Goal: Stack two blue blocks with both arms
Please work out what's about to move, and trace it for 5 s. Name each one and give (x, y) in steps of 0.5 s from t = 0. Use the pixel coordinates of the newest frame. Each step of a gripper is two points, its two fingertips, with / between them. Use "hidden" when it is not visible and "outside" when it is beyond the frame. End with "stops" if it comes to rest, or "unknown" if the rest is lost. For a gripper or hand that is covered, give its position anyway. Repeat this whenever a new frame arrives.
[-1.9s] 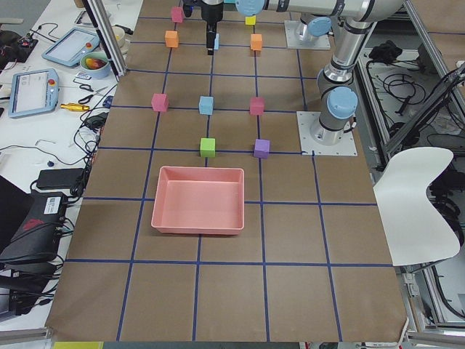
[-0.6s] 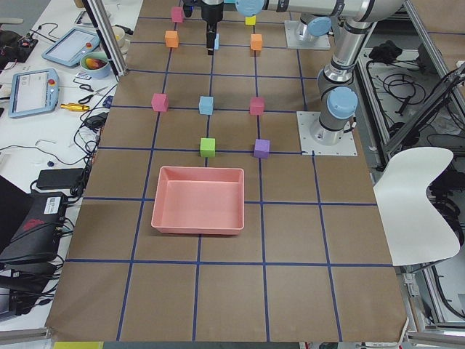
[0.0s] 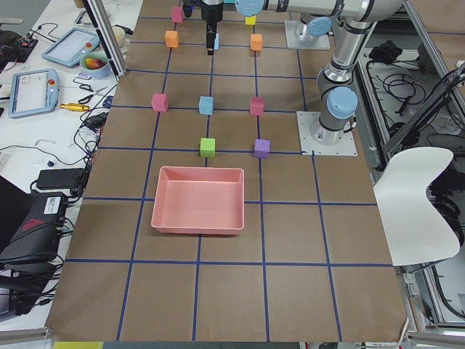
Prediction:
light blue block: (214, 41) (214, 41) (213, 42) (212, 44) (197, 57) (186, 67) stops
left gripper: outside (212, 32)/(212, 25) (212, 39)/(212, 32) (211, 46)/(211, 40) (198, 60)/(198, 53) (187, 68)/(187, 60) (187, 59)/(187, 52) (186, 51)/(186, 44) outside outside outside
right gripper: (211, 55)/(211, 47) (211, 55)/(211, 47) (211, 55)/(211, 47) (211, 55)/(211, 47) (211, 55)/(211, 48) (211, 56)/(211, 48) (211, 57)/(211, 50) (210, 59)/(210, 52) (203, 81)/(202, 73) (200, 98)/(199, 90) (204, 108)/(204, 99)

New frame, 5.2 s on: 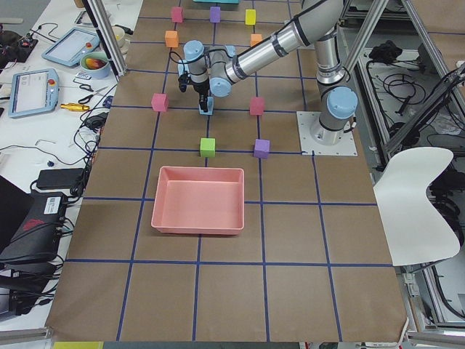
light blue block: (206, 105) (196, 89) (186, 72) (176, 55) (178, 56) (181, 58) stops
right gripper: (205, 111)/(205, 102) (195, 94)/(195, 85) (185, 76)/(185, 68) (175, 59)/(176, 51) (177, 59)/(178, 52) (180, 61)/(180, 54) (181, 61)/(181, 53) (180, 59)/(180, 51) (191, 56)/(191, 48) (202, 54)/(202, 46) (213, 51)/(213, 44)

